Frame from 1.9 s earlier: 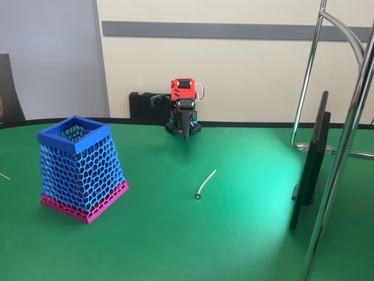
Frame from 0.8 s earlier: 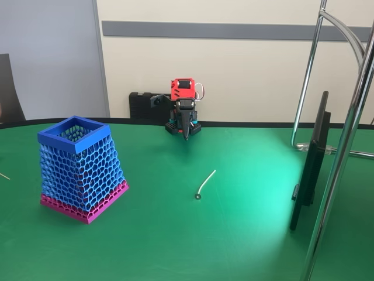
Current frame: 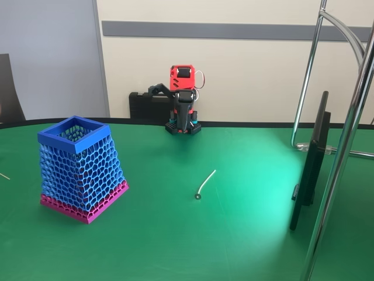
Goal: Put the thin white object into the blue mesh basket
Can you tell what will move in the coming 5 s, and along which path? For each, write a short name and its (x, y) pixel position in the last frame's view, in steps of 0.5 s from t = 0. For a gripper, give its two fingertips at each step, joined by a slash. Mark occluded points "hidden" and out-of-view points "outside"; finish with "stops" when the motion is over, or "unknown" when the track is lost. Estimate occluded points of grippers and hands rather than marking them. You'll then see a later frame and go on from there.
gripper: (183, 134)/(183, 134) (179, 122)/(179, 122) (181, 127)/(181, 127) (183, 149)/(193, 149) (183, 175)/(196, 176) (185, 184)/(199, 186) (190, 190)/(203, 192) (192, 194)/(205, 195) (193, 196)/(205, 197) (193, 198)/(204, 199) (194, 199)/(194, 199)

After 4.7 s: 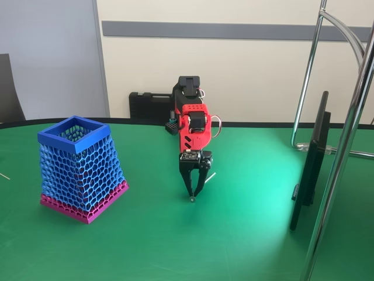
thin white cord with round metal end: (202, 187) (201, 191) (200, 194) (199, 197) (199, 197) (196, 196) (191, 196) (191, 196) (191, 196) (191, 195) (190, 185)
gripper: (193, 197)/(194, 197) (196, 194)/(196, 194) (195, 190)/(196, 190) (193, 198)/(204, 199) (191, 206)/(202, 208) (191, 209)/(199, 209) (191, 207)/(191, 207) (191, 207)/(195, 207) (191, 210)/(200, 210) (191, 209)/(192, 209) (192, 207)/(193, 207)

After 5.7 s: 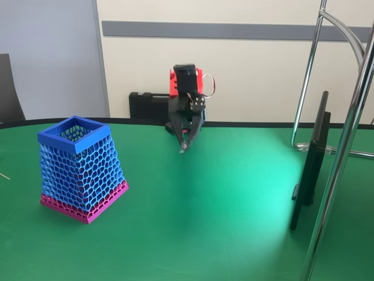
thin white cord with round metal end: (183, 149) (154, 114) (131, 96) (111, 89) (99, 100) (96, 105) (94, 109) (96, 115) (78, 142) stops
gripper: (186, 150)/(187, 149) (157, 95)/(158, 95) (125, 80)/(125, 80) (107, 66)/(108, 66) (100, 83)/(100, 83) (94, 93)/(94, 93) (85, 92)/(89, 93) (95, 95)/(101, 97) (99, 96)/(104, 97) (132, 101)/(132, 101) (160, 120)/(160, 119)

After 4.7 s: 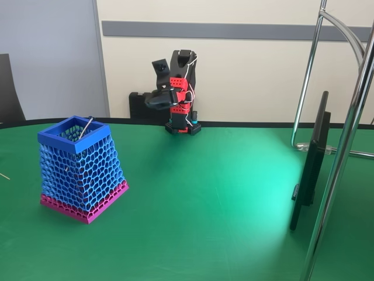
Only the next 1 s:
gripper: (146, 105)/(146, 105) (170, 134)/(170, 134) (184, 137)/(184, 137)

